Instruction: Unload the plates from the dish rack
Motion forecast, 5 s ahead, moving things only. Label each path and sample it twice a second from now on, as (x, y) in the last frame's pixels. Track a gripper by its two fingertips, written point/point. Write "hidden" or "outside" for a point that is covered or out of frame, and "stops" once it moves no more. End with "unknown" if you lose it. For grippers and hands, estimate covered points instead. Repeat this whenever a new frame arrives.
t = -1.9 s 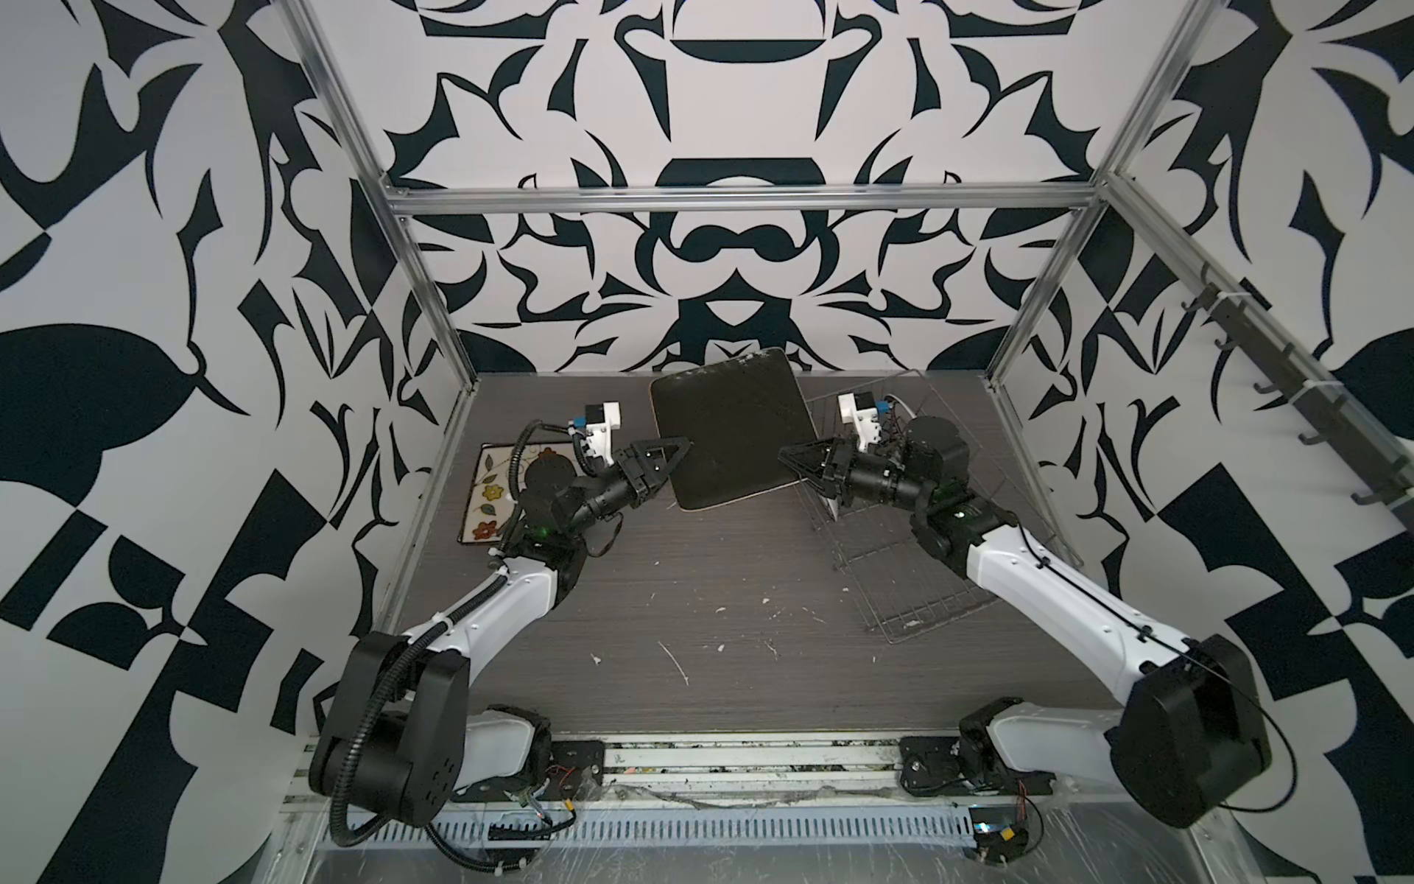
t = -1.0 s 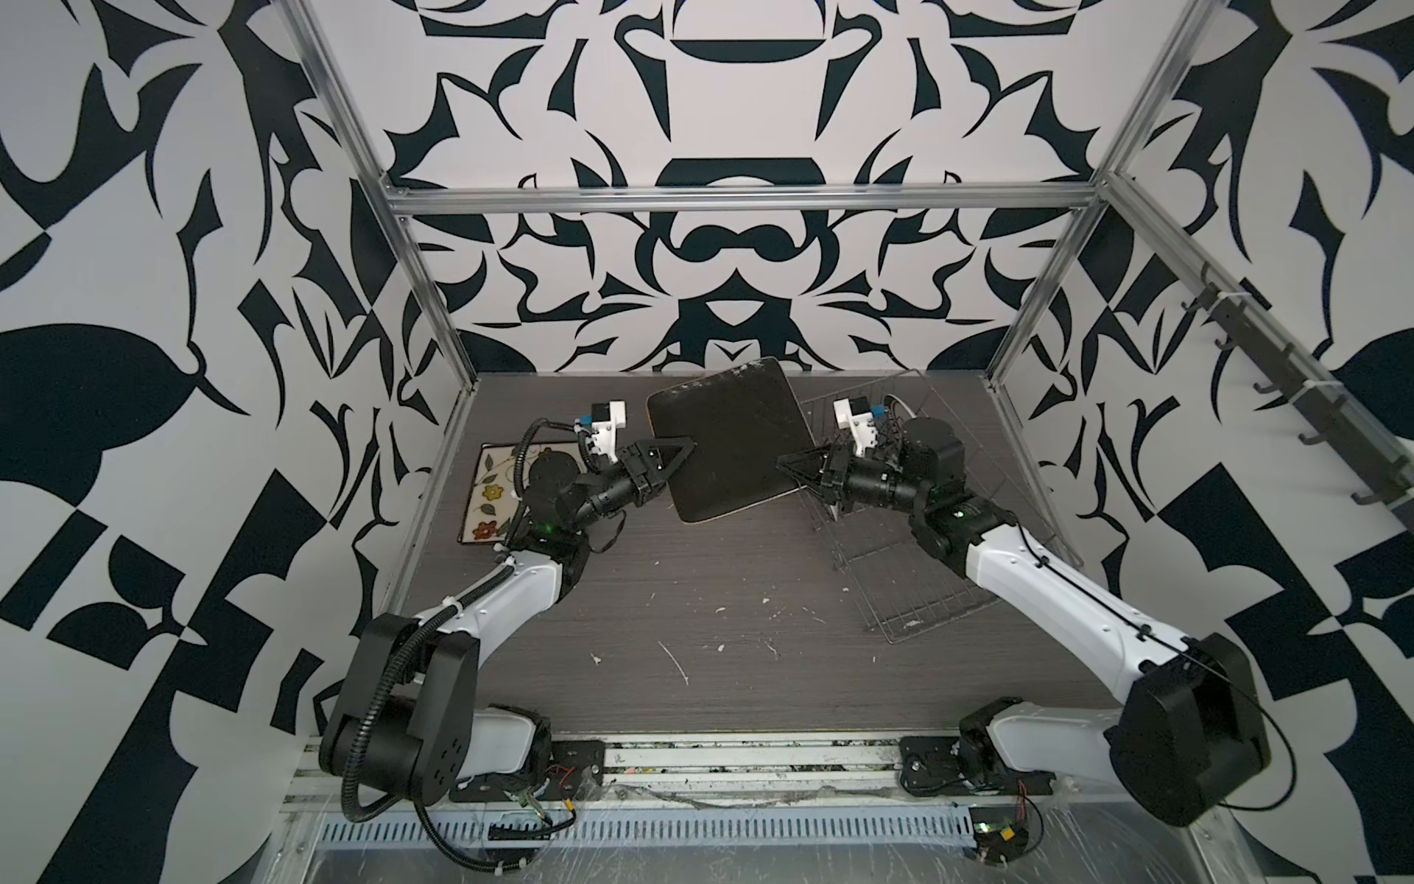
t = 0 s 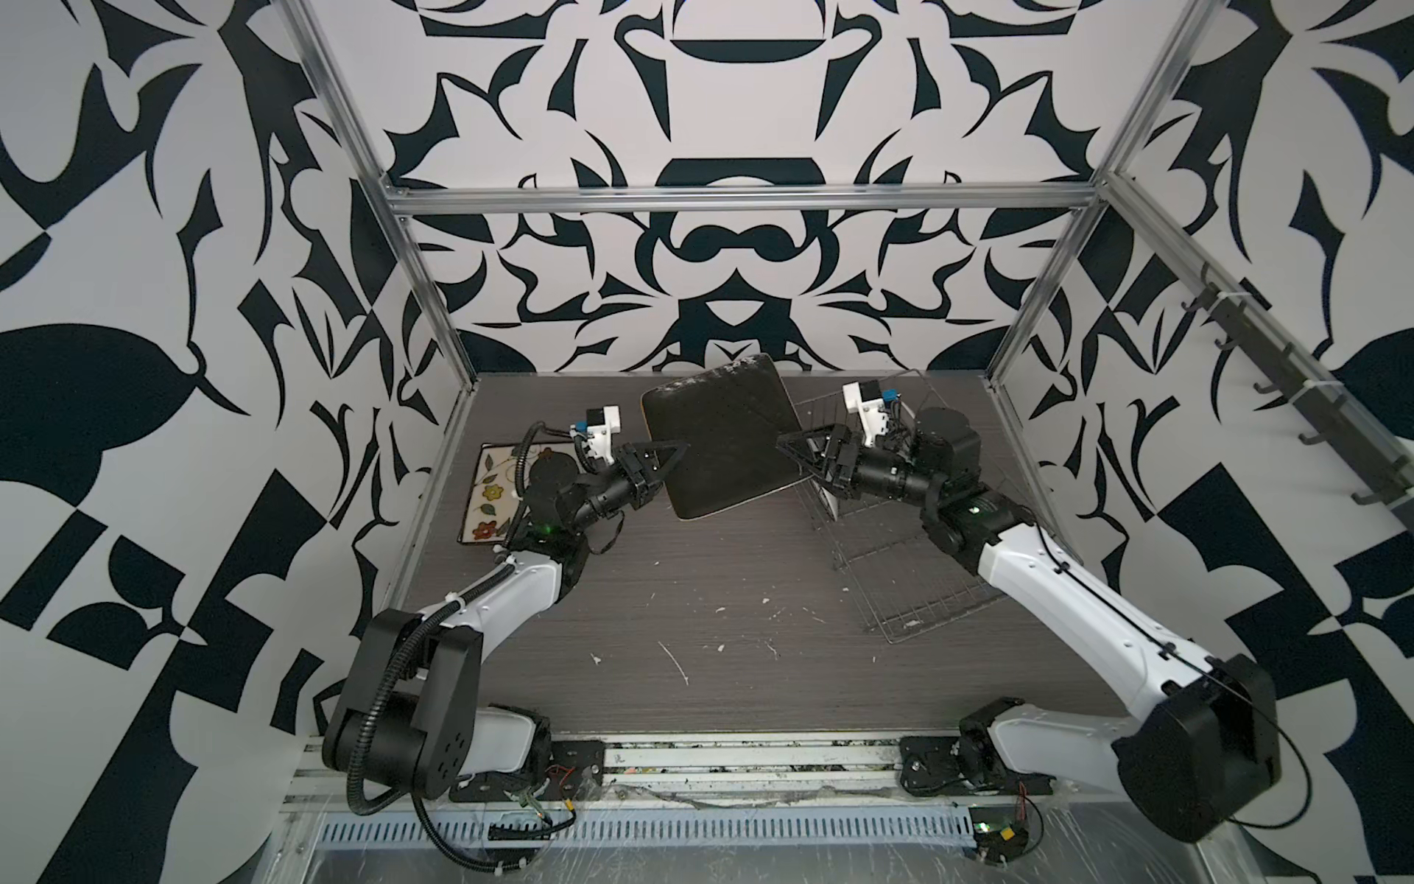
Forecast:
black square plate: (727, 435) (702, 425) (641, 417) (585, 450) (563, 455) (536, 447) (520, 465) (524, 482) stops
robot's left gripper: (683, 447)/(684, 443) (659, 437)/(660, 433) (609, 436)/(610, 431) (560, 475)/(560, 469) (547, 483)/(547, 476) (528, 479)/(528, 473) (509, 495)/(509, 488) (514, 505)/(513, 498) stops
robot's right gripper: (779, 441)/(793, 459) (791, 419)/(808, 439) (807, 401)/(824, 422) (804, 402)/(823, 427) (782, 422)/(813, 447) (775, 443)/(812, 465) (779, 447)/(817, 468) (779, 458)/(818, 479) (779, 462)/(817, 483) (768, 472)/(806, 492) (765, 474)/(803, 494)

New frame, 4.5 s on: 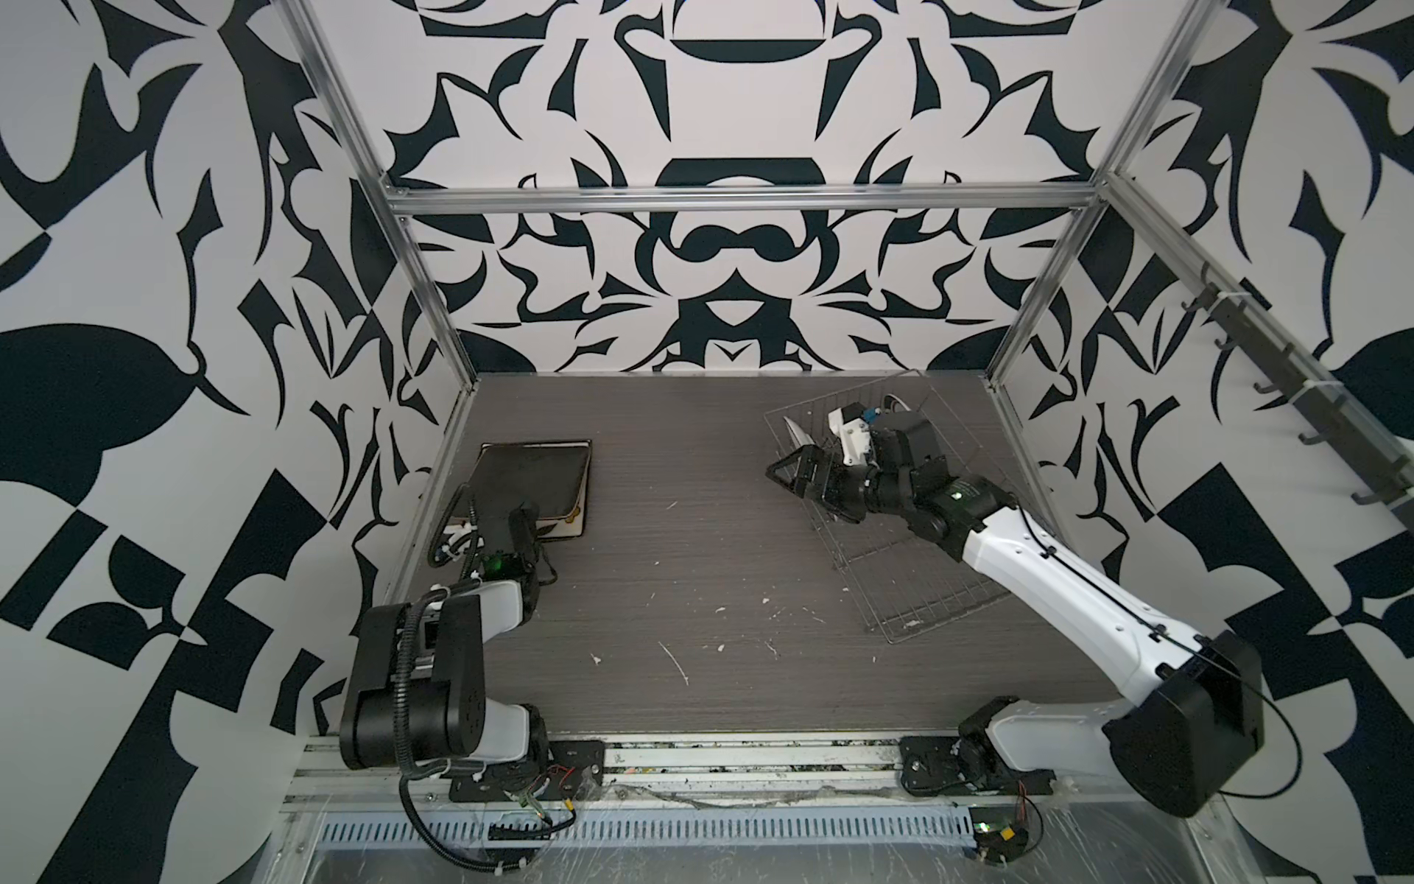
robot's left gripper: (513, 512)/(512, 505) (513, 510)/(511, 498) (516, 512)/(511, 485) (520, 523)/(514, 483) (521, 523)/(515, 479) (523, 532)/(518, 482) (520, 537)/(516, 483) (517, 541)/(513, 486) (511, 541)/(508, 485) (502, 532)/(503, 475) (500, 523)/(507, 466)

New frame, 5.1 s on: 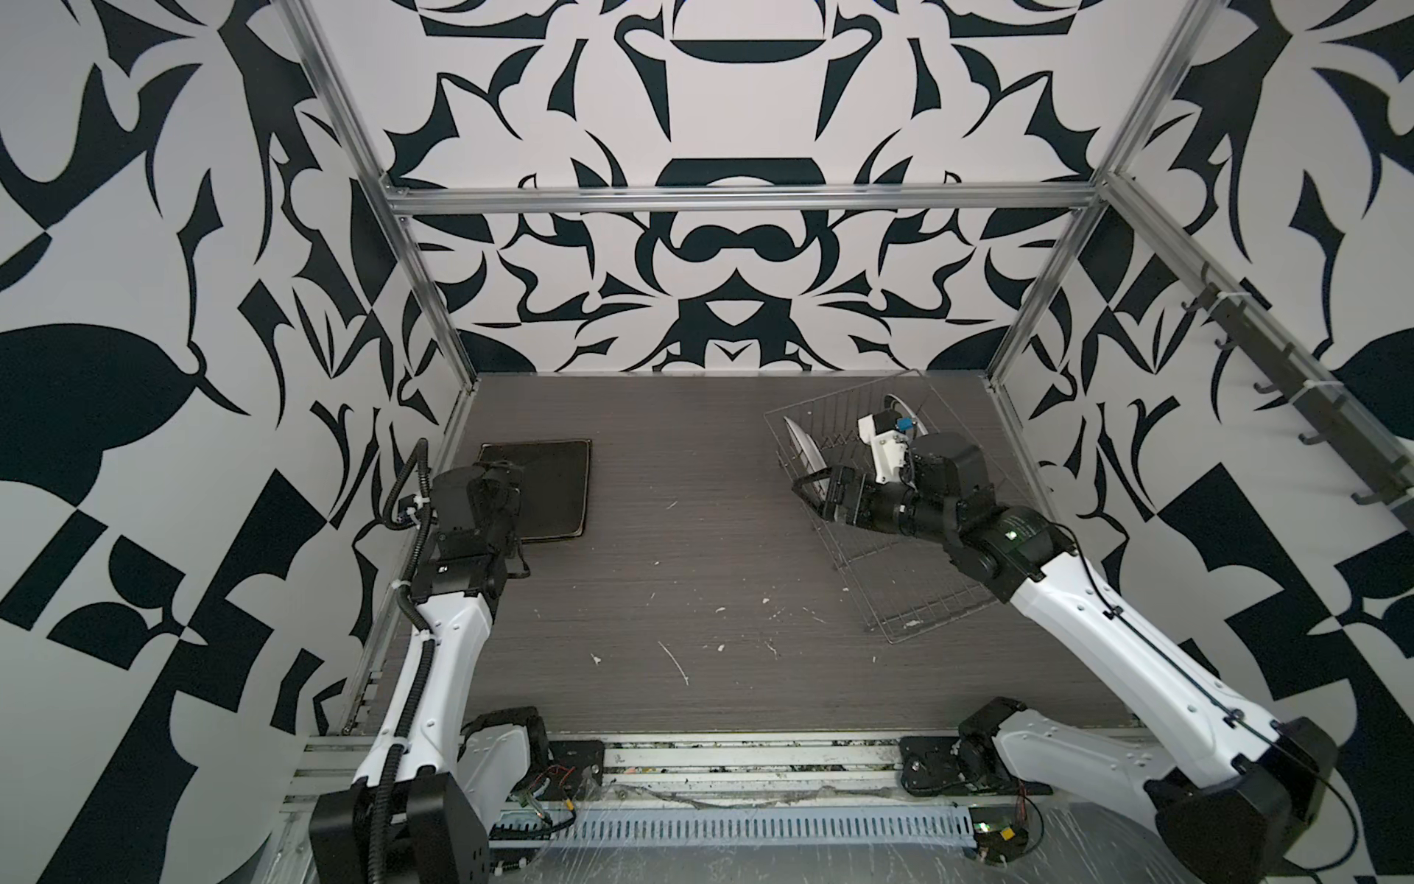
robot's left gripper: (501, 520)/(508, 463) (502, 534)/(514, 478) (523, 537)/(539, 484) (547, 537)/(567, 487) (562, 547)/(584, 498) (569, 560)/(591, 511) stops
robot's right gripper: (794, 485)/(835, 496) (803, 493)/(850, 496) (825, 498)/(882, 495) (809, 508)/(868, 494) (802, 499)/(859, 480) (799, 485)/(840, 468) (795, 476)/(828, 459) (802, 473)/(826, 459) (809, 469)/(823, 459) stops

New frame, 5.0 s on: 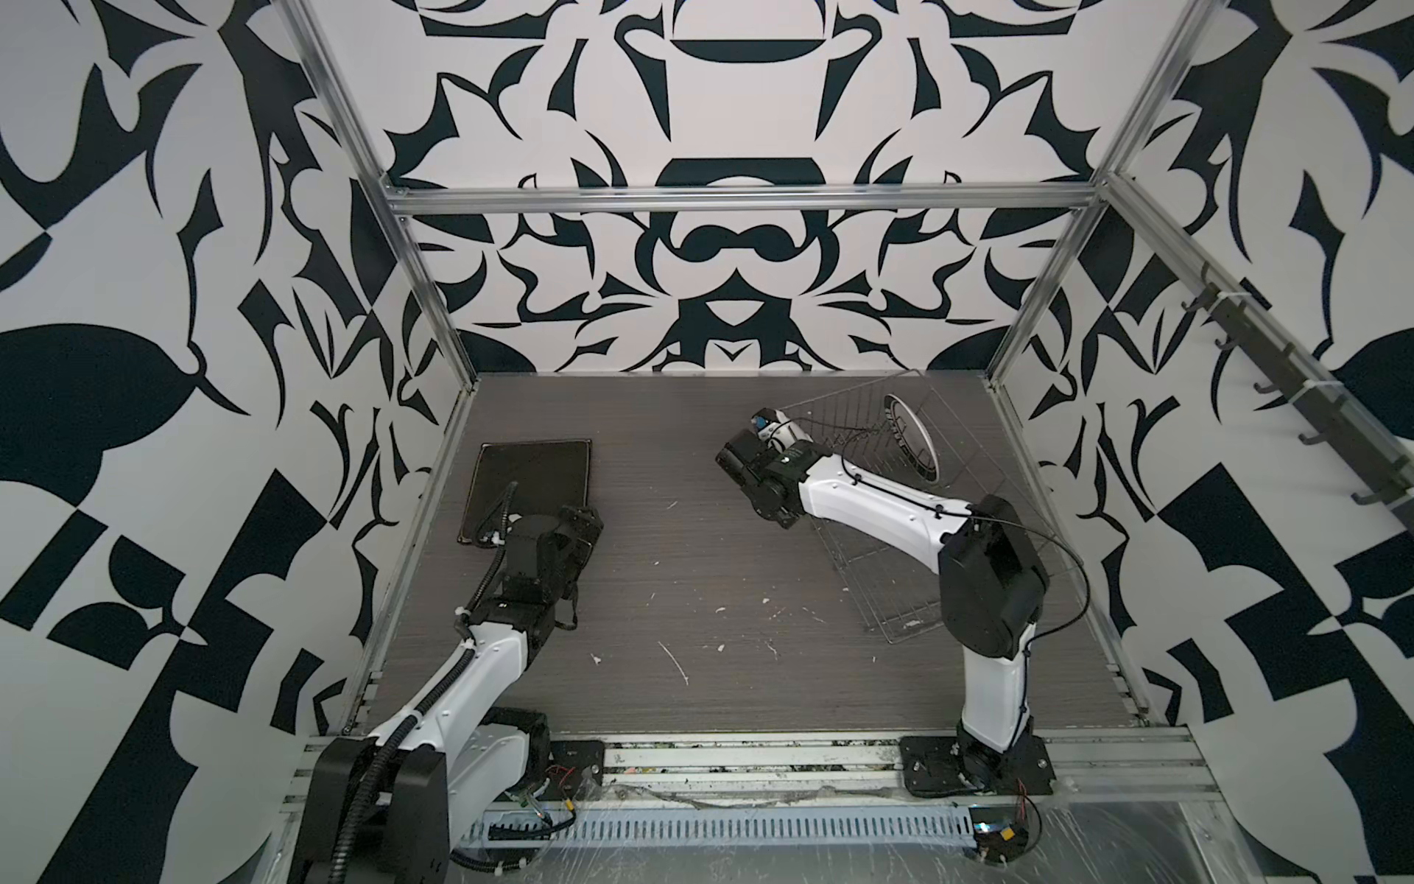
white round plate with orange sunburst: (811, 466) (811, 466) (811, 466) (811, 466) (811, 465) (810, 463) (809, 460) (806, 453) (806, 444) (805, 433) (791, 427)
robot's left gripper: (573, 558)/(594, 511) (573, 558)/(594, 511) (576, 559)/(596, 511) (583, 562)/(604, 514) (588, 564)/(610, 517) (592, 565)/(615, 518) (598, 568)/(622, 521) (601, 564)/(625, 519) (605, 564)/(629, 519) (614, 556)/(639, 512) (625, 545)/(649, 503)
robot's right gripper: (819, 463)/(824, 460) (818, 461)/(821, 459) (819, 460)/(822, 459) (818, 460)/(821, 458) (817, 458)/(820, 457) (815, 456)/(818, 454) (816, 453)/(819, 451) (818, 447)/(821, 444) (821, 437)/(824, 434) (821, 432)/(825, 430) (831, 436)/(836, 435)

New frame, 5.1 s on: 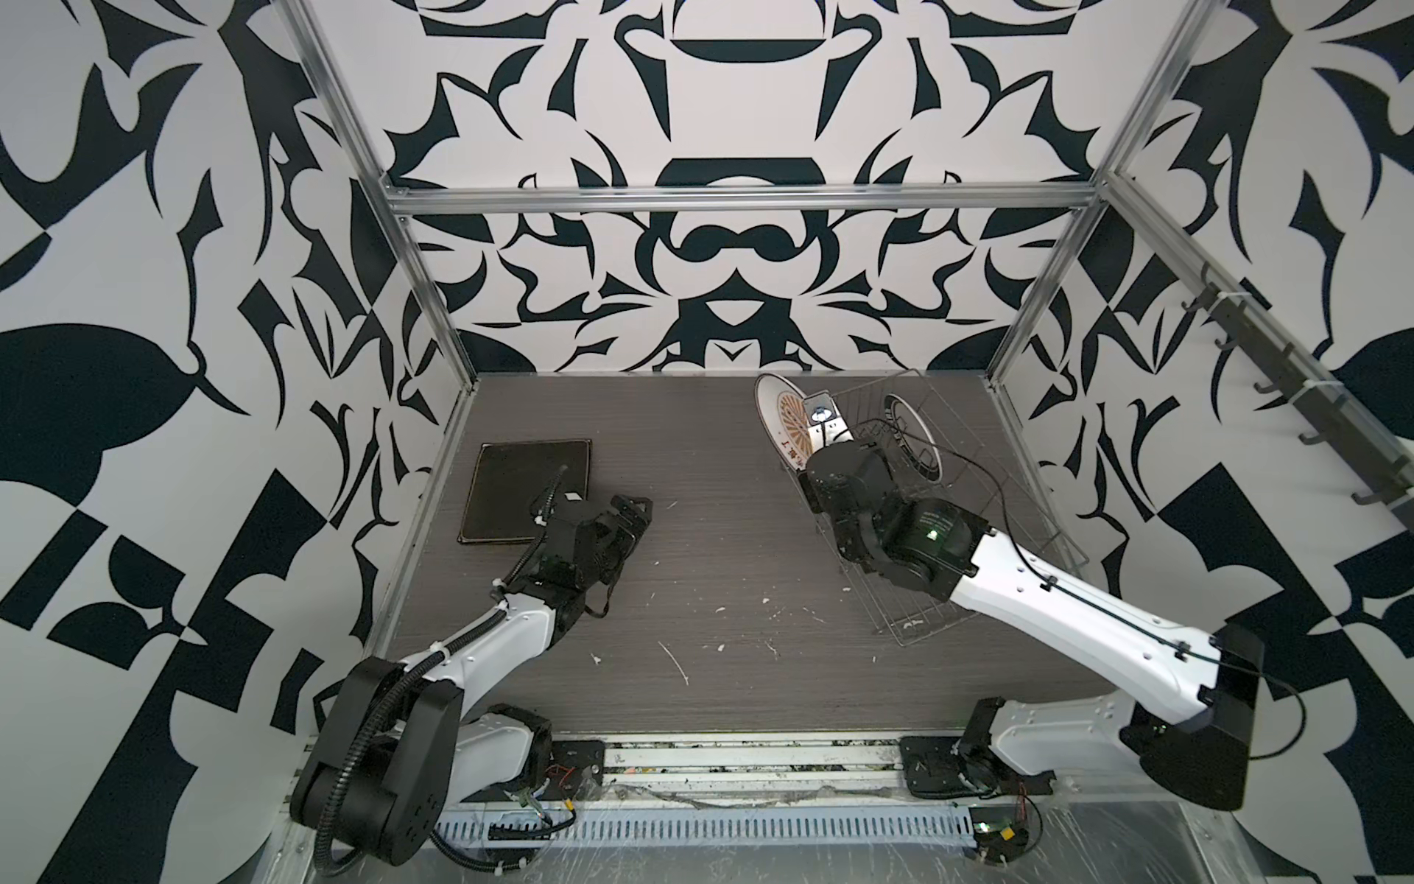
white round plate with orange sunburst: (789, 427) (762, 466) (748, 471) (755, 467) (751, 472) (734, 482) (734, 484) (734, 483) (734, 482) (721, 458) (700, 463)
robot's left gripper: (627, 544)/(651, 503) (645, 533)/(669, 495) (669, 521)/(691, 489) (674, 517)/(694, 488) (680, 515)/(699, 486) (691, 503)/(701, 487) (695, 498)/(700, 488) (701, 488)/(703, 486) (694, 492)/(696, 489) (681, 469)/(683, 466) (664, 474)/(666, 471)
robot's right gripper: (828, 439)/(833, 437) (800, 469)/(805, 468) (786, 477)/(790, 477) (793, 476)/(797, 477) (787, 483)/(790, 483) (776, 488)/(779, 489) (775, 490)/(777, 491) (777, 486)/(784, 490) (769, 472)/(796, 486) (806, 444)/(833, 464) (820, 444)/(850, 464)

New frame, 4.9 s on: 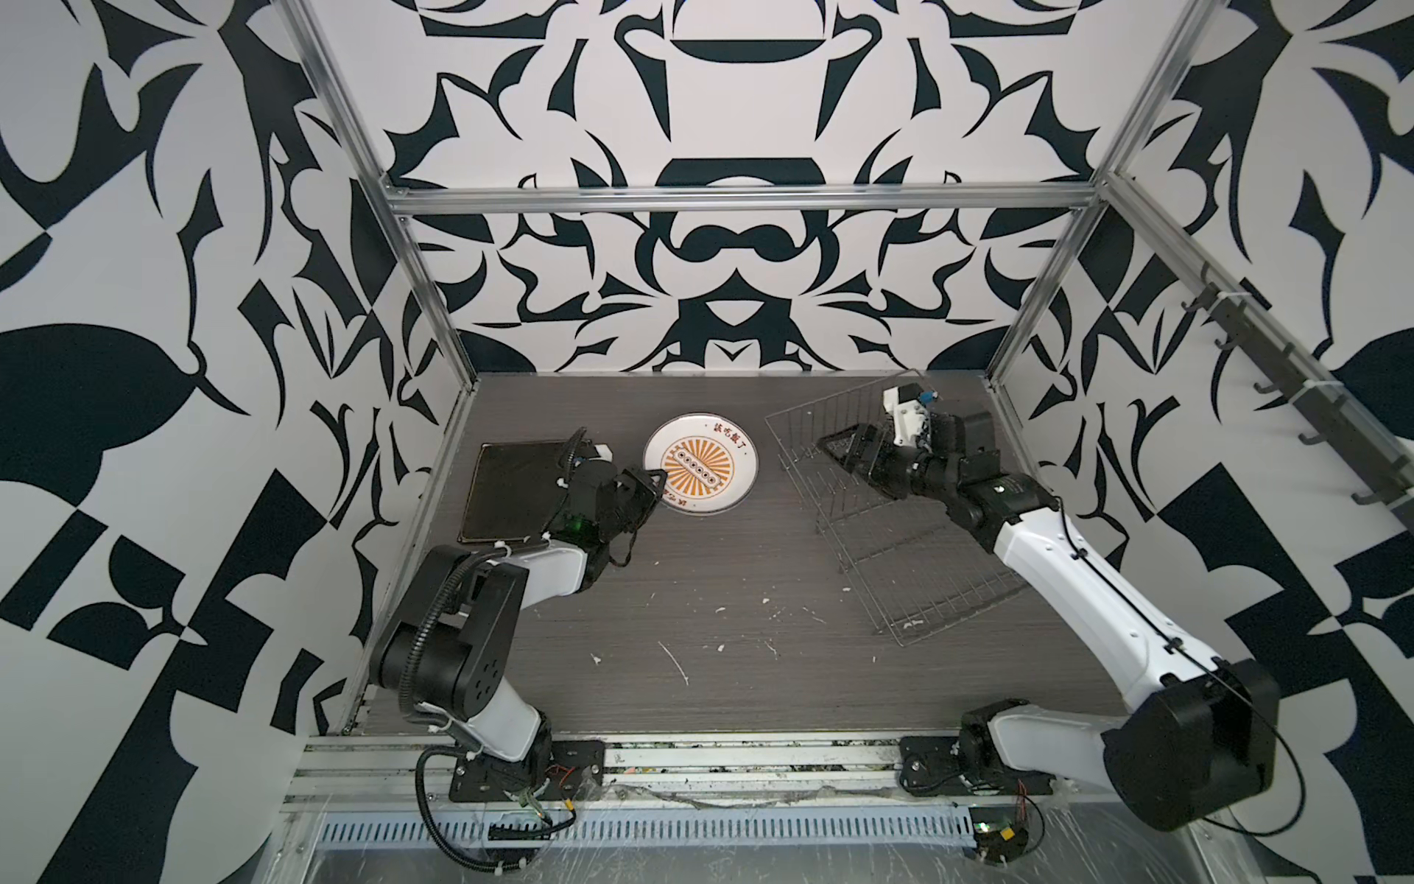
robot's left gripper: (664, 476)/(666, 473) (663, 482)/(665, 479) (655, 484)/(657, 481) (654, 491)/(656, 488) (654, 491)/(657, 486) (650, 496)/(661, 478) (641, 503)/(659, 473) (634, 507)/(656, 473) (635, 510)/(660, 477) (644, 493)/(674, 465) (684, 470)/(726, 461)
robot's right gripper: (819, 443)/(848, 463) (833, 447)/(867, 463) (838, 452)/(874, 467) (841, 452)/(877, 467) (844, 453)/(881, 468) (845, 453)/(882, 467) (849, 453)/(886, 467) (872, 462)/(917, 472) (917, 471)/(967, 469) (922, 468)/(962, 460) (917, 444)/(946, 435)

